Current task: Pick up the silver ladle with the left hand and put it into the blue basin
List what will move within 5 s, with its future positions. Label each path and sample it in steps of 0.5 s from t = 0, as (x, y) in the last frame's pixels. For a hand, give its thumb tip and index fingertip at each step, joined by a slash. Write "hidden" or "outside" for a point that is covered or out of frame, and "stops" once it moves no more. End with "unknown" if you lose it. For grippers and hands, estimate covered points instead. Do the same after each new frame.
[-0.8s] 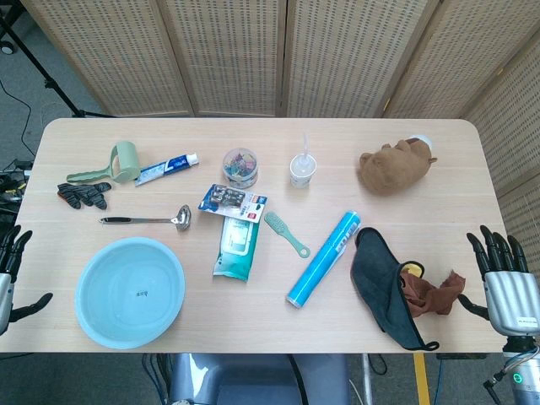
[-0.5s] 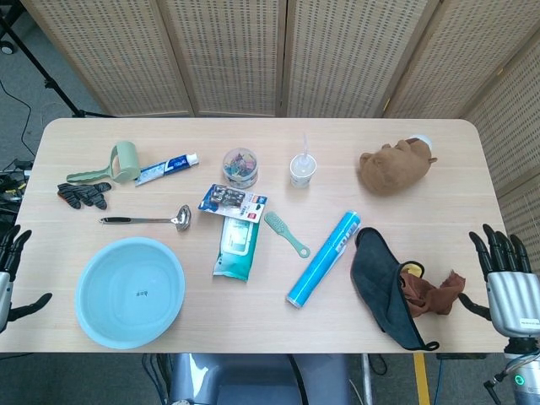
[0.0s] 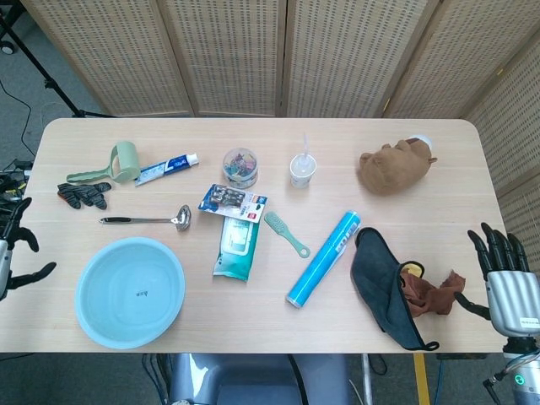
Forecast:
silver ladle with black handle: (147, 220) (147, 220) (147, 220) (147, 220) (147, 220) (147, 220) (147, 220) (148, 220) (149, 212) (142, 200) (120, 220)
left robot hand: (55, 264)/(37, 251) (74, 236)/(61, 190) (99, 219)/(94, 178) (114, 220)/(114, 200) (117, 224)/(117, 209) (118, 225)/(118, 208) (120, 225)/(121, 213) (121, 222)/(123, 217) (119, 212)/(120, 206) (106, 198)/(109, 191) (82, 212)/(85, 203)
right robot hand: (456, 293)/(469, 231) (459, 291)/(473, 229) (463, 290)/(477, 229) (465, 289)/(479, 228) (466, 289)/(482, 227) (467, 289)/(483, 227) (467, 289)/(483, 228) (467, 289)/(483, 228) (467, 289)/(483, 228) (465, 291)/(481, 229) (463, 292)/(479, 230)

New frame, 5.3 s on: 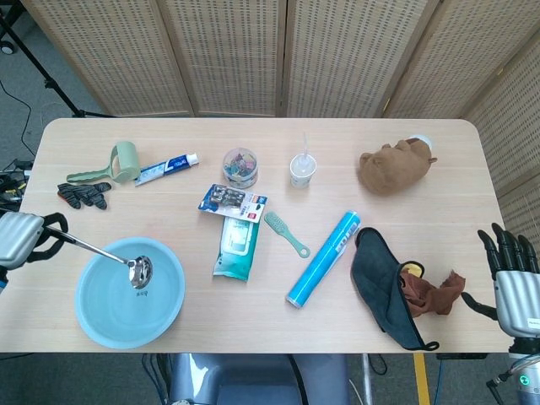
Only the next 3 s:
silver ladle with black handle: (100, 252) (111, 277) (116, 285) (130, 279) (139, 272) (124, 265) (105, 265)
left robot hand: (62, 240)/(65, 230) (73, 255)/(78, 248) (85, 258)/(92, 252) (99, 253)/(107, 246) (108, 245)/(115, 238) (84, 240)/(91, 232) (63, 239)/(70, 230)

